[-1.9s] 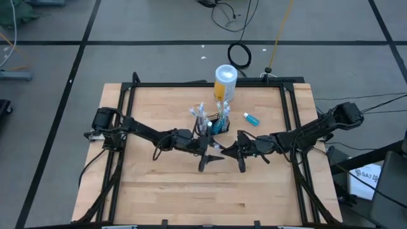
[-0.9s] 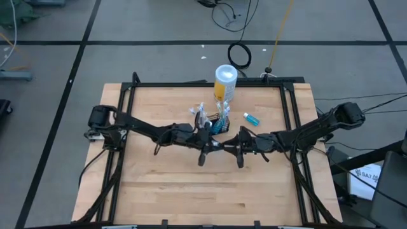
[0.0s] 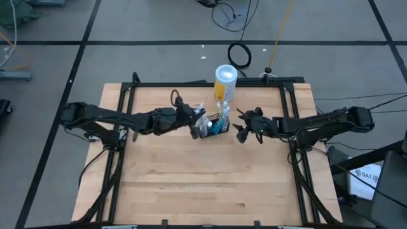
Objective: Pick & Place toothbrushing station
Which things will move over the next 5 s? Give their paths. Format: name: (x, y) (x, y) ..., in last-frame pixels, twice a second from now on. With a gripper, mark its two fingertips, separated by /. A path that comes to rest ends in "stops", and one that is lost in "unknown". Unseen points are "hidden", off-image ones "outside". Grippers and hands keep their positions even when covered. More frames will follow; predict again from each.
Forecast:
small teal bottle with white cap: hidden (252, 119) (252, 119) (252, 119) (241, 126) (225, 134) (215, 136) (212, 136) (208, 125) (203, 101) (208, 94)
small white toothpaste tube: (202, 121) (205, 123) (205, 126) (205, 127) stops
robot's left gripper: (204, 110)/(205, 111) (208, 113)/(209, 115) (206, 114)/(209, 118) (201, 110)/(206, 118) (201, 118)/(206, 127) (207, 129)/(210, 138) (209, 130)/(212, 139) (209, 132)/(210, 135) (206, 127)/(207, 131) (200, 104)/(202, 108) (209, 92)/(210, 96)
robot's right gripper: (232, 123)/(238, 116) (243, 115)/(250, 110) (245, 119)/(252, 114) (247, 121)/(251, 118) (240, 124)/(244, 120) (222, 142)/(223, 134) (210, 142)/(211, 134) (210, 141)/(211, 133) (214, 136)/(217, 127) (224, 135)/(228, 124) (225, 135)/(228, 124)

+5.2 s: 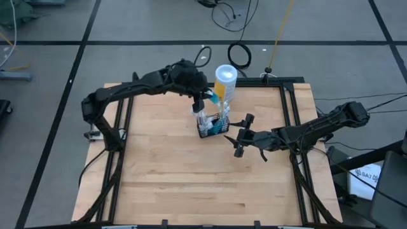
small teal bottle with white cap: (212, 97) (208, 99) (211, 112) (213, 118) (214, 120) (214, 121) stops
robot's left gripper: (211, 92)/(212, 95) (208, 94)/(208, 98) (212, 111)/(213, 114) (213, 112)/(213, 115) (213, 113)/(214, 118) (213, 111)/(214, 116) (208, 98)/(209, 103) (191, 100)/(192, 106) (176, 113)/(176, 113) (166, 121)/(166, 122) (159, 126)/(159, 126)
robot's right gripper: (225, 135)/(228, 124) (225, 135)/(228, 124) (225, 135)/(228, 125) (225, 135)/(228, 125) (225, 135)/(228, 125) (225, 135)/(228, 125) (225, 135)/(228, 125) (231, 134)/(232, 130) (246, 139)/(246, 139) (260, 146)/(260, 146) (262, 150)/(262, 150)

